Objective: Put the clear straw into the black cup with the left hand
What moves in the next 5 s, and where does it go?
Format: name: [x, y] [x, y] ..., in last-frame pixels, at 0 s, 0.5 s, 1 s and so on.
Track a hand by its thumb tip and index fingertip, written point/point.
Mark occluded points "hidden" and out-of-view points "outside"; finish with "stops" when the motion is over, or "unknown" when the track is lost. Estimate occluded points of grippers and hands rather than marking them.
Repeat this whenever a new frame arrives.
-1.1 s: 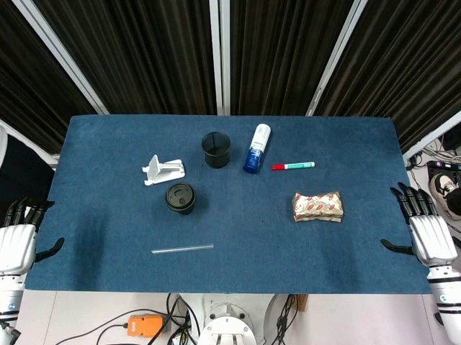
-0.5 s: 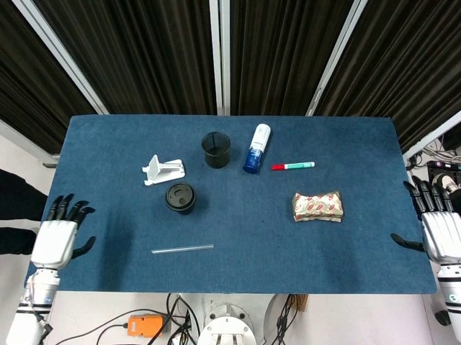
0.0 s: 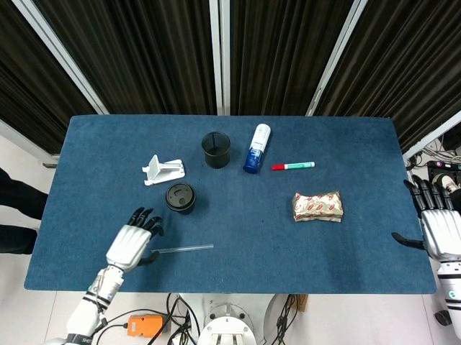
clear straw: [182, 249] [182, 249] [182, 249] [177, 247] [168, 243] [150, 211] [162, 179] [179, 176] [183, 181] [181, 186] [178, 194]
left hand: [158, 252]/[162, 233] [176, 257]/[181, 236] [185, 256]/[190, 235] [181, 252]/[185, 235] [171, 247]/[173, 236] [153, 213]/[152, 205] [164, 182]/[164, 176] [180, 180]/[178, 172] [184, 184]/[181, 175] [182, 189]/[180, 174] [178, 195]/[181, 170]
right hand: [392, 234]/[404, 180] [393, 235]/[407, 182] [394, 235]/[407, 182] [393, 236]/[406, 183] [390, 236]/[403, 184] [380, 242]/[386, 191] [375, 246]/[376, 195] [374, 246]/[376, 195] [375, 246]/[377, 194] stops

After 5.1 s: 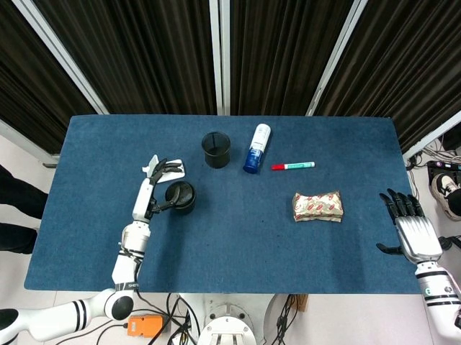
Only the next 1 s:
left hand: [177, 196]/[181, 170] [130, 190]/[130, 165] [55, 232]/[41, 200]
right hand: [377, 244]/[380, 193] [385, 239]/[393, 187] [389, 238]/[402, 185]

